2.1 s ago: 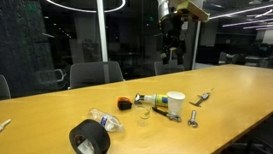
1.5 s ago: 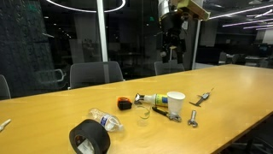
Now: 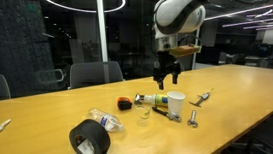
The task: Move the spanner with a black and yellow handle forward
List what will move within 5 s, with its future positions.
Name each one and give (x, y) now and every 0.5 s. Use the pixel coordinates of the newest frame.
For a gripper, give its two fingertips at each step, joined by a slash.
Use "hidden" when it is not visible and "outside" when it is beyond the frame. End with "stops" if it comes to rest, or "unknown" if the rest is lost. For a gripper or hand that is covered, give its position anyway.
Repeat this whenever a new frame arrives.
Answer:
spanner with black and yellow handle: (167, 115) (167, 115) (167, 115) (167, 115) (167, 115) (167, 115) (167, 115) (167, 115) (167, 115) (170, 114) (178, 113)
white paper cup: (175, 102) (178, 104) (180, 107) (182, 108) (182, 108) (182, 108) (183, 108) (184, 107) (186, 106) (189, 106) (195, 104)
gripper: (174, 84)/(162, 89) (168, 91)/(163, 98) (167, 95)/(168, 102) (166, 98)/(170, 105) (166, 104)/(166, 109) (166, 109)/(161, 113) (169, 114)/(161, 119) (170, 115)/(163, 120) (171, 115)/(165, 120) (170, 116)/(167, 119) (177, 115)/(174, 117)

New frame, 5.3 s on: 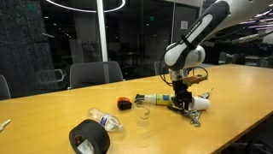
spanner with black and yellow handle: (183, 112) (196, 98) (218, 80) (234, 86) (233, 97) (229, 109) (225, 115) (227, 118) stops
gripper: (186, 112)/(183, 114) (200, 98)/(196, 100) (220, 81)/(215, 83) (238, 85)/(231, 87) (237, 97)/(229, 99) (234, 110)/(226, 110) (230, 116)/(222, 116) (231, 118)/(221, 117) (235, 112)/(214, 111) (232, 83)/(210, 87) (231, 48)/(208, 56)

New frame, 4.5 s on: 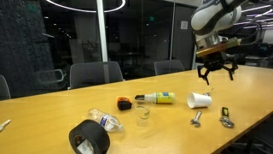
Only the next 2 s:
white paper cup: (199, 101) (203, 103) stops
gripper: (231, 81)/(210, 85) (231, 46)/(208, 54) (235, 26)/(208, 28) (255, 37)/(224, 37) outside/(244, 62)

